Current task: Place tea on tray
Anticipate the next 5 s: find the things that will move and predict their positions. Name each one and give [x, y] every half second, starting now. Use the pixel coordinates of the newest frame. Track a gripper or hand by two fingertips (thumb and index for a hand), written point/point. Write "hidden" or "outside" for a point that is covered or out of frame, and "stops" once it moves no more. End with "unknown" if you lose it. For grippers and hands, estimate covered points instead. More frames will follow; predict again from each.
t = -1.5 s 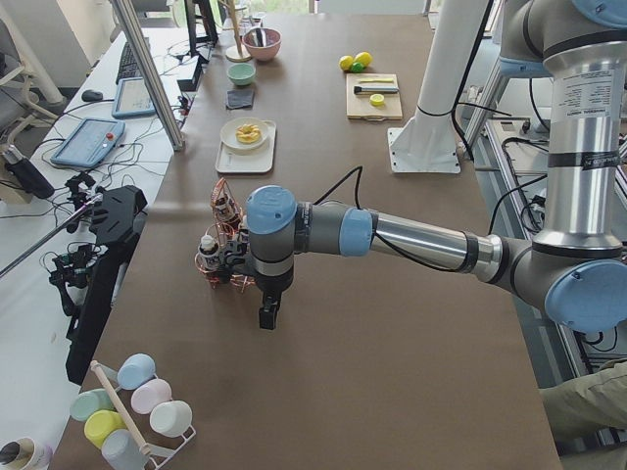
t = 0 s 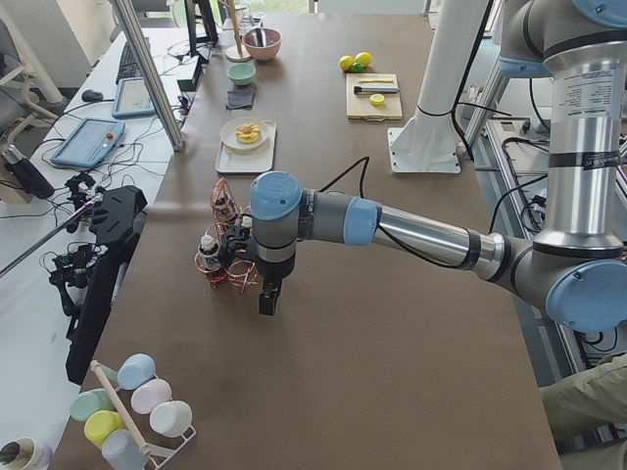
robot's left gripper: [270, 312]/[280, 278] [271, 307]/[282, 274] [271, 307]/[281, 274] [278, 304]/[287, 270] [275, 282]/[282, 249] [260, 249]/[268, 218] [250, 234]/[260, 208] [242, 231]/[253, 207] [240, 231]/[250, 209] [243, 225]/[247, 216] [241, 217]/[245, 208]

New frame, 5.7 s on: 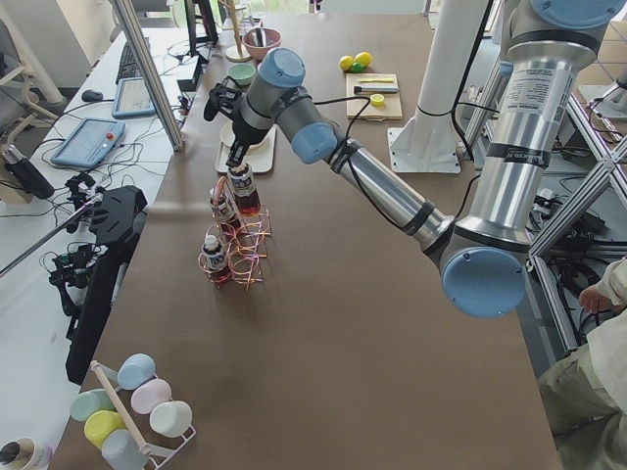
tea bottle with white cap: [244, 188] [270, 156] [295, 138] [317, 127] [328, 130] [329, 131] stops
human hand: [581, 303]/[586, 310] [603, 320]/[608, 328] [609, 332]/[614, 339] [608, 338]/[613, 345] [598, 334]/[604, 343] outside outside outside outside outside outside
robot's left gripper: [230, 166]/[234, 157] [256, 124]/[258, 115] [286, 108]/[287, 101] [312, 109]/[313, 102] [321, 112]/[322, 106] [324, 114]/[325, 108] [325, 115]/[326, 109] [325, 116]/[326, 110] [326, 116]/[327, 106] [314, 120]/[316, 106] [290, 146]/[295, 129]
robot's right gripper: [315, 10]/[310, 4] [314, 10]/[309, 4] [313, 10]/[307, 4] [312, 11]/[306, 5] [312, 11]/[306, 5] [313, 12]/[306, 7] [313, 13]/[307, 7] [313, 13]/[306, 8] [307, 19]/[301, 13] [304, 37]/[302, 31] [307, 68]/[306, 61]

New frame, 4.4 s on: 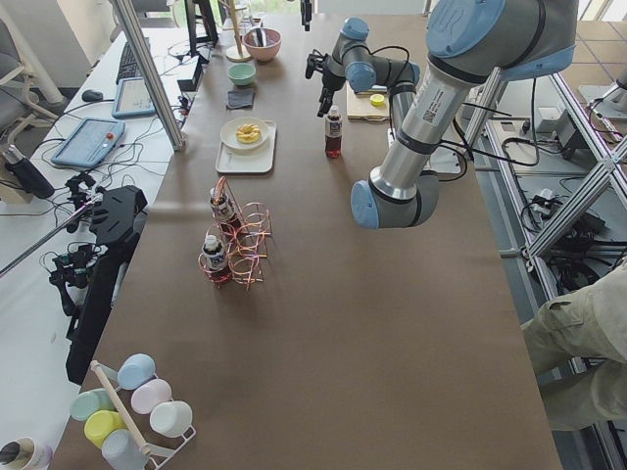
tea bottle with white cap: [333, 133] [333, 133] [333, 133] [333, 133] hidden hidden hidden hidden hidden [240, 139] [239, 143]
robot's left gripper: [319, 117]/[321, 104] [294, 138]/[298, 123] [280, 167]/[289, 148] [277, 182]/[287, 162] [277, 184]/[287, 163] [279, 190]/[288, 169] [279, 193]/[289, 171] [280, 193]/[289, 171] [280, 199]/[289, 176] [281, 205]/[290, 182] [280, 205]/[289, 183]
robot's right gripper: [305, 31]/[302, 25] [307, 61]/[306, 55] [306, 84]/[307, 75] [318, 101]/[319, 90] [326, 110]/[326, 99] [329, 115]/[329, 104] [330, 116]/[330, 111] [315, 110]/[315, 106] [257, 112]/[260, 107] [230, 120]/[233, 115] [229, 124]/[233, 118]

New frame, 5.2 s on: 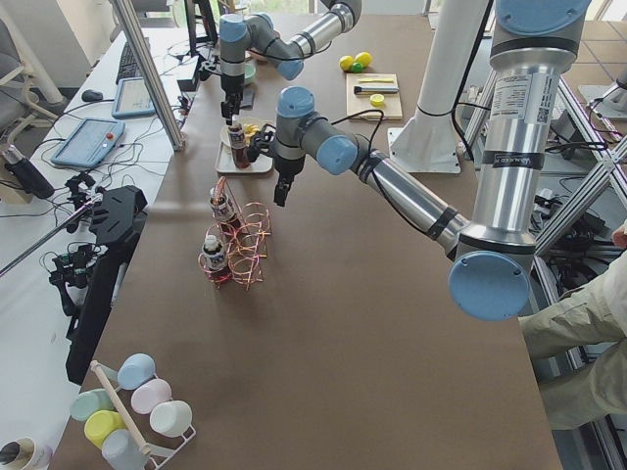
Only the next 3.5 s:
robot's left gripper: [281, 205]/[290, 182] [274, 212]/[283, 187] [264, 266]/[280, 237] [281, 314]/[298, 278] [288, 330]/[303, 293] [288, 336]/[303, 298] [286, 342]/[302, 305] [283, 355]/[299, 317]
robot's right gripper: [229, 125]/[235, 116] [230, 101]/[236, 89] [252, 56]/[254, 45] [277, 18]/[273, 8] outside outside outside [306, 0]/outside

